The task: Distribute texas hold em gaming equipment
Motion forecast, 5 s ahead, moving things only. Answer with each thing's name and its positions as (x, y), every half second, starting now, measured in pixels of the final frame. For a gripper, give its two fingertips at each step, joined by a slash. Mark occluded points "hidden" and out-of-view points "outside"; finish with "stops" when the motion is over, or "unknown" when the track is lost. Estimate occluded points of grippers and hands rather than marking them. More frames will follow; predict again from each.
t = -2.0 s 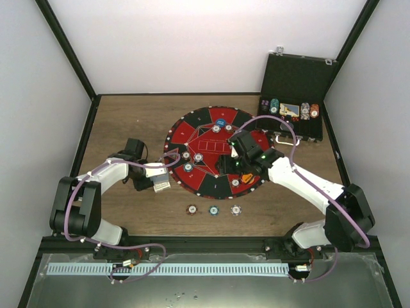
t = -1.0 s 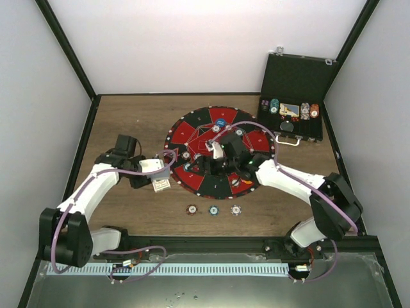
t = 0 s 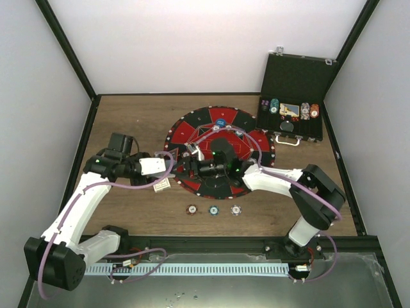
deck of blue-backed playing cards: (163, 168) (164, 171) (165, 180) (163, 181) (163, 181) (163, 182) stops
blue-backed playing card: (163, 167) (164, 170) (165, 179) (163, 180) (163, 181) (163, 181) stops
robot's left gripper: (155, 163)/(157, 178) (156, 164)/(158, 179) (157, 161)/(158, 189) (162, 169)/(160, 192) (162, 173)/(160, 191) (162, 174)/(161, 192) (164, 174)/(163, 192) (164, 175)/(163, 193) stops
robot's right gripper: (169, 172)/(177, 177) (162, 171)/(165, 173) (163, 179)/(164, 181) (161, 180)/(163, 182) (161, 181)/(163, 183) (161, 182)/(163, 183) (160, 182)/(161, 183) (160, 182)/(162, 184) (161, 183)/(162, 185) stops

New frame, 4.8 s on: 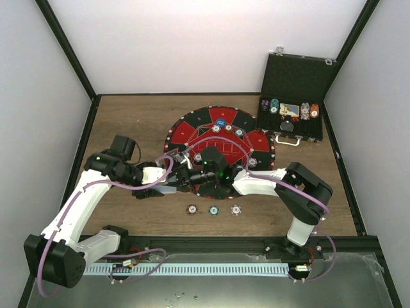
blue-backed playing card: (165, 184) (163, 185) (162, 185) (163, 184) (165, 184) (167, 182) (168, 181) (171, 180) (185, 164) (184, 151) (175, 146)
robot's right gripper: (161, 184)/(163, 186) (161, 180)/(167, 186) (159, 182)/(167, 187) (158, 183)/(166, 187) (166, 182)/(174, 186) (172, 180)/(178, 184) (174, 181)/(177, 183) (177, 180)/(177, 180) (197, 161)/(197, 161) (182, 138)/(182, 138) (178, 143)/(179, 144)

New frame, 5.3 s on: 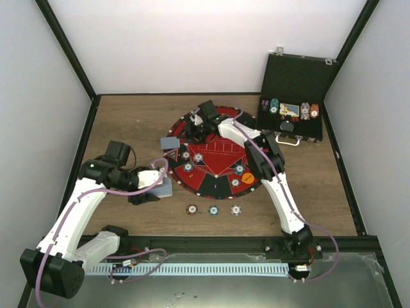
robot's right gripper: (178, 137)/(184, 141) (183, 146)/(195, 152) (175, 175)/(185, 179) (162, 181)/(172, 185) (153, 185)/(162, 188) (160, 183)/(167, 187) (164, 183)/(172, 186) (161, 183)/(169, 186) (171, 182)/(177, 184) (172, 183)/(175, 184) (172, 184)/(172, 184)

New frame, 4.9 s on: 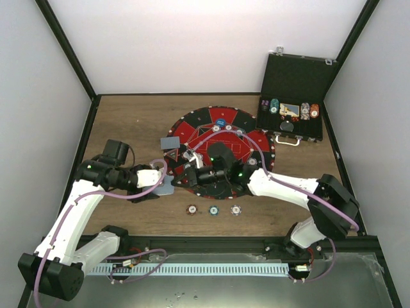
blue-backed playing card: (163, 185) (166, 182) (181, 172) (208, 145) (217, 118) (222, 109) (223, 115) stops
robot's right gripper: (172, 184)/(172, 184) (175, 183)/(175, 183) (188, 174)/(188, 174) (218, 144)/(218, 144) (224, 117)/(224, 117) (228, 110)/(228, 110) (230, 113)/(236, 118) (205, 140)/(218, 146) (179, 179)/(190, 182) (165, 182)/(175, 185) (154, 184)/(164, 188)

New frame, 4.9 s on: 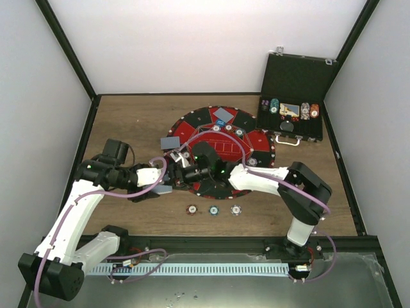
blue-backed playing card: (160, 184) (163, 182) (169, 181) (180, 180) (206, 173) (222, 179) (223, 180) (225, 184) stops
robot's right gripper: (155, 183)/(164, 186) (158, 184)/(166, 187) (167, 180)/(173, 182) (176, 177)/(177, 178) (204, 171)/(204, 171) (226, 176)/(226, 176) (225, 178)/(225, 178) (227, 177)/(234, 181) (222, 169)/(235, 174) (176, 173)/(187, 176) (156, 181)/(167, 183)

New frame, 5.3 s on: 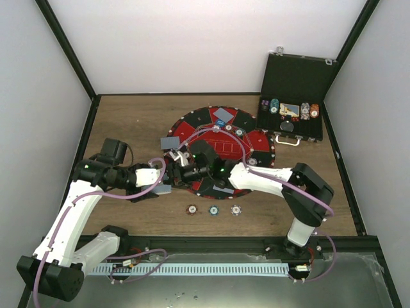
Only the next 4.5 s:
blue-backed playing card: (160, 184) (160, 184) (160, 184) (164, 183) (168, 182) (175, 179) (186, 153) (183, 135) (177, 136) (178, 138)
robot's right gripper: (154, 182)/(163, 185) (164, 180)/(171, 183) (166, 180)/(174, 183) (157, 182)/(165, 185) (167, 180)/(172, 182) (174, 177)/(175, 177) (196, 153)/(196, 153) (180, 129)/(180, 129) (175, 131)/(180, 134) (181, 133)/(190, 136)

